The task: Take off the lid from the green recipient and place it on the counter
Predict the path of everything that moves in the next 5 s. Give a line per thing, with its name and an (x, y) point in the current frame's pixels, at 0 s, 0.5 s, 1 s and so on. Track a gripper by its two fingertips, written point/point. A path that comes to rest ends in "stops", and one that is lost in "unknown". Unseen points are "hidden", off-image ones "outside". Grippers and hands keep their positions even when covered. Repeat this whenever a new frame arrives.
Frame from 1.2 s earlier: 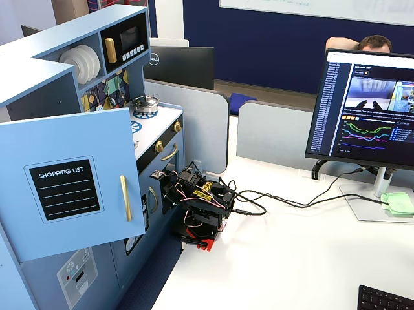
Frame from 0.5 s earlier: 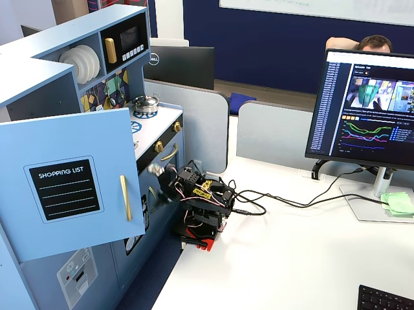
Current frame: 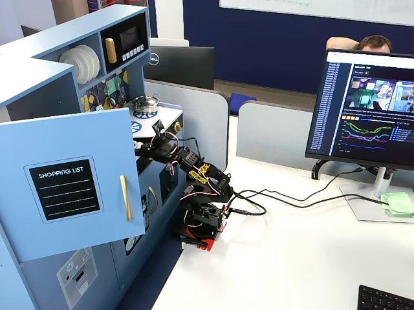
green lid: hidden hidden hidden hidden (96, 114) (115, 110) (131, 115) (135, 129) stops
black robot gripper: (120, 157)/(127, 170) (115, 130)/(115, 149) (109, 129)/(111, 142) (109, 136)/(110, 139) (110, 124)/(111, 128) (126, 113)/(126, 118) (138, 118)/(138, 123) (141, 130)/(140, 136) (138, 137)/(138, 142) (143, 171)/(144, 174) (156, 207)/(158, 209)

